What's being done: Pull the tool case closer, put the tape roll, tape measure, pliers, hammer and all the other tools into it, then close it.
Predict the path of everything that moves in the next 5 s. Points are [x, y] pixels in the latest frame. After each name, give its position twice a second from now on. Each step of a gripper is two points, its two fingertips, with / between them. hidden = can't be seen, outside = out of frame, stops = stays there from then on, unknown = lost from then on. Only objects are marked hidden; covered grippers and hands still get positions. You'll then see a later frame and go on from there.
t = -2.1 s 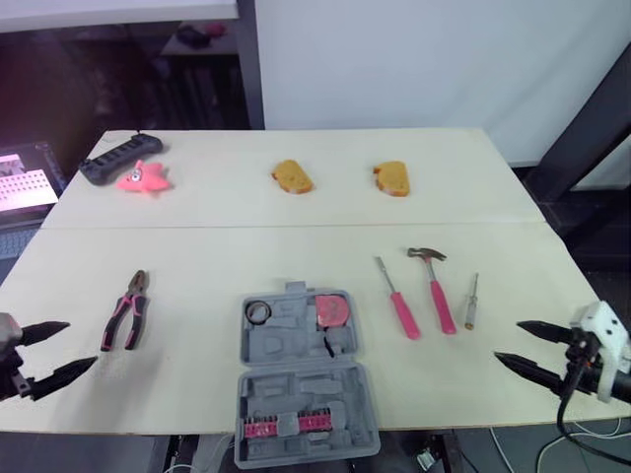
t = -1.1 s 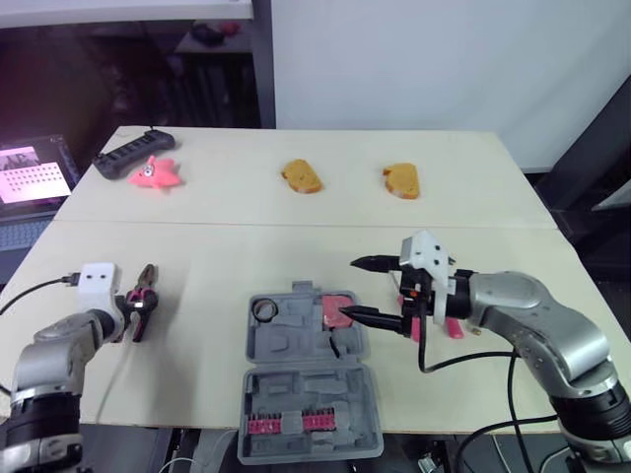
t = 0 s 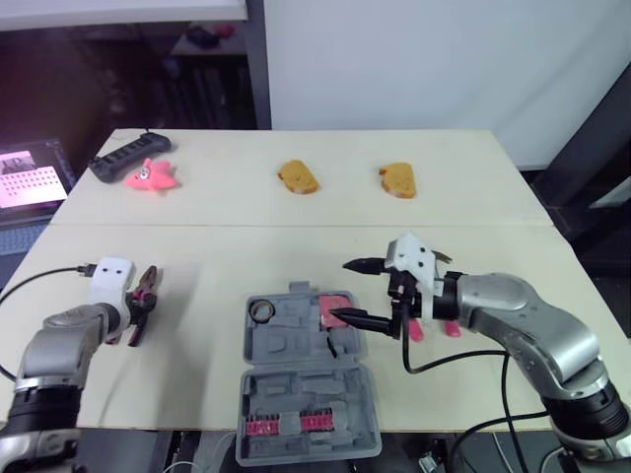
pink and black pliers: [138, 305] [217, 295] [231, 295] [243, 295] [245, 295] [251, 296] [264, 296] [283, 323] [283, 331] [285, 337] [286, 341]
left gripper: [124, 307]/[148, 312] [213, 284]/[221, 306] [229, 285]/[234, 306] [239, 285]/[244, 306] [242, 283]/[248, 307] [239, 273]/[249, 306] [200, 246]/[213, 289] [172, 312]/[178, 360] [180, 306]/[186, 355] [182, 302]/[189, 348] [187, 301]/[194, 347]
right gripper: [342, 266]/[329, 311] [269, 271]/[274, 324] [264, 279]/[268, 315] [262, 281]/[265, 312] [269, 289]/[270, 301] [275, 289]/[276, 301] [287, 289]/[288, 301] [307, 315]/[308, 327] [306, 324]/[307, 336] [305, 330]/[306, 342] [305, 334]/[306, 346]

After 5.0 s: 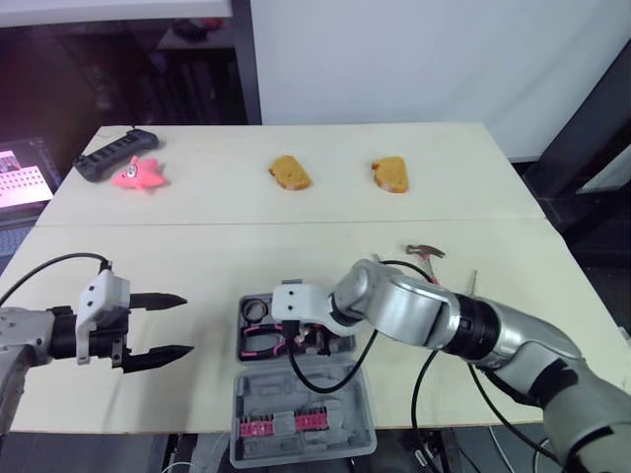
left gripper: [187, 301]/[194, 347] [187, 300]/[194, 345] [187, 298]/[194, 342] [188, 294]/[196, 337] [190, 300]/[197, 344] [193, 306]/[199, 352] [194, 304]/[201, 349] [194, 300]/[202, 345] [193, 301]/[201, 346] [191, 305]/[199, 350] [169, 321]/[178, 366]
right gripper: [305, 334]/[306, 346] [294, 336]/[295, 347] [277, 341]/[276, 348] [268, 336]/[268, 341] [265, 340]/[265, 345] [271, 349]/[271, 354] [272, 350]/[272, 355] [274, 344]/[274, 349] [280, 335]/[280, 340] [293, 307]/[293, 312] [372, 316]/[368, 337]

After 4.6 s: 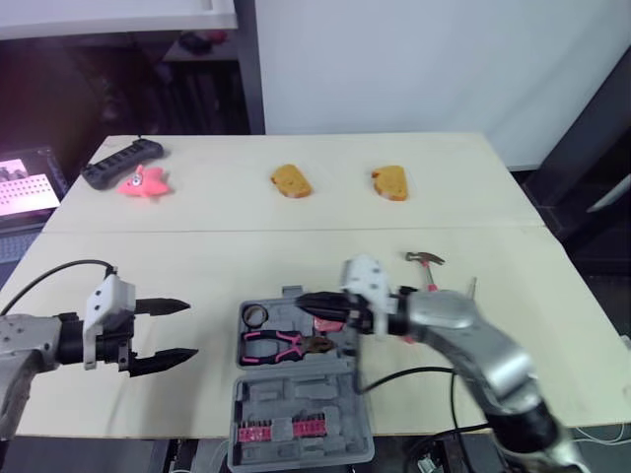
pink and black pliers: [286, 346] [289, 344] [291, 343] [292, 342] [295, 340] [299, 327] [302, 302] [304, 293] [301, 299] [294, 303] [289, 306]
grey tool case: [298, 379] [301, 378] [303, 376] [304, 375] [306, 372] [308, 357] [309, 331] [311, 321] [309, 327] [303, 332] [299, 335]
left gripper: [190, 306]/[198, 351] [162, 327]/[170, 371] [149, 344]/[157, 384] [199, 355]/[203, 375] [242, 373]/[244, 377] [257, 345]/[259, 349] [261, 317]/[263, 319] [266, 306]/[267, 309] [263, 313]/[264, 316] [255, 319]/[256, 322] [251, 323]/[252, 326]
right gripper: [296, 300]/[296, 305] [400, 321]/[394, 349] [467, 338]/[458, 385] [396, 341]/[392, 380] [369, 361]/[368, 366] [356, 346]/[355, 349] [355, 321]/[354, 324] [356, 312]/[355, 315] [356, 317]/[355, 320] [349, 321]/[348, 324] [345, 322]/[344, 325]

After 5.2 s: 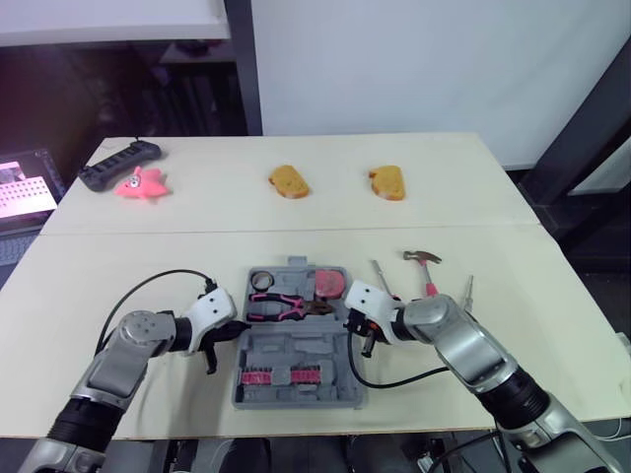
clear tester screwdriver: [467, 305] [469, 305] [474, 306] [477, 306] [473, 303] [472, 303] [473, 303] [475, 292] [437, 323] [396, 357] [385, 364]
left gripper: [249, 324]/[250, 327] [250, 324]/[251, 327] [193, 317]/[194, 320] [119, 316]/[133, 343] [118, 310]/[137, 348] [192, 305]/[203, 352] [222, 306]/[229, 359] [226, 304]/[233, 358] [229, 304]/[237, 357] stops
right gripper: [344, 323]/[343, 326] [345, 324]/[344, 327] [413, 314]/[412, 320] [510, 314]/[494, 340] [529, 313]/[497, 335] [495, 309]/[468, 309] [481, 307]/[458, 304] [478, 297]/[468, 297] [440, 327]/[432, 329] [401, 360]/[389, 362] [393, 361]/[368, 360]

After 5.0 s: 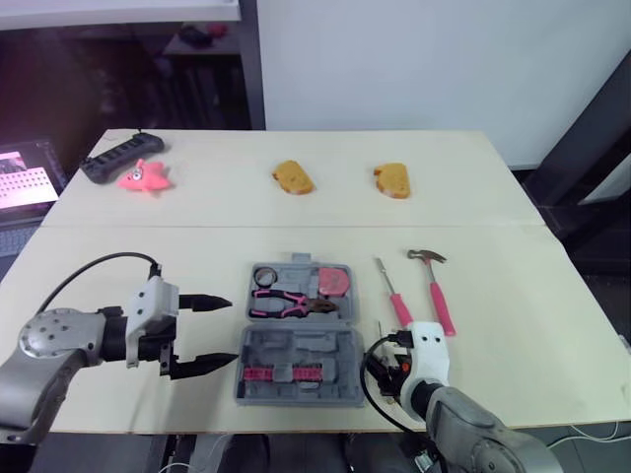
clear tester screwdriver: [385, 364] [386, 365] [386, 365] [385, 363] [385, 363] [388, 339] [396, 349] [399, 352] [398, 351] [396, 351] [378, 347]
left gripper: [233, 304]/[240, 356] [232, 300]/[239, 352] [230, 301]/[238, 353] [227, 304]/[237, 355] [229, 300]/[240, 351] [230, 304]/[241, 355] [231, 305]/[242, 355] [230, 303]/[240, 354] [222, 310]/[227, 365] [218, 316]/[217, 374] [219, 316]/[217, 373]
right gripper: [393, 361]/[368, 360] [398, 359]/[373, 353] [398, 357]/[375, 353] [394, 354]/[376, 357] [389, 352]/[382, 354] [393, 340]/[386, 345] [400, 347]/[392, 352] [405, 352]/[384, 363] [405, 351]/[376, 359] [401, 349]/[379, 355] [380, 345]/[373, 351]

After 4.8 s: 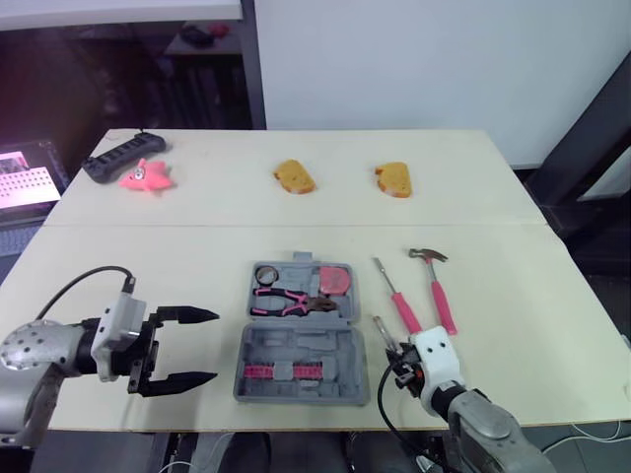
clear tester screwdriver: [395, 351] [351, 341] [307, 331] [290, 331] stops
left gripper: [220, 316]/[218, 374] [217, 315]/[215, 371] [214, 315]/[212, 368] [211, 320]/[209, 374] stops
right gripper: [398, 350]/[389, 355] [353, 339]/[349, 345] [309, 327]/[308, 335] [294, 327]/[294, 335] [289, 328]/[289, 336] [288, 327]/[288, 337] [288, 326]/[288, 337] [288, 327]/[288, 335] [288, 319]/[288, 325] [286, 304]/[285, 311] [284, 290]/[283, 297]

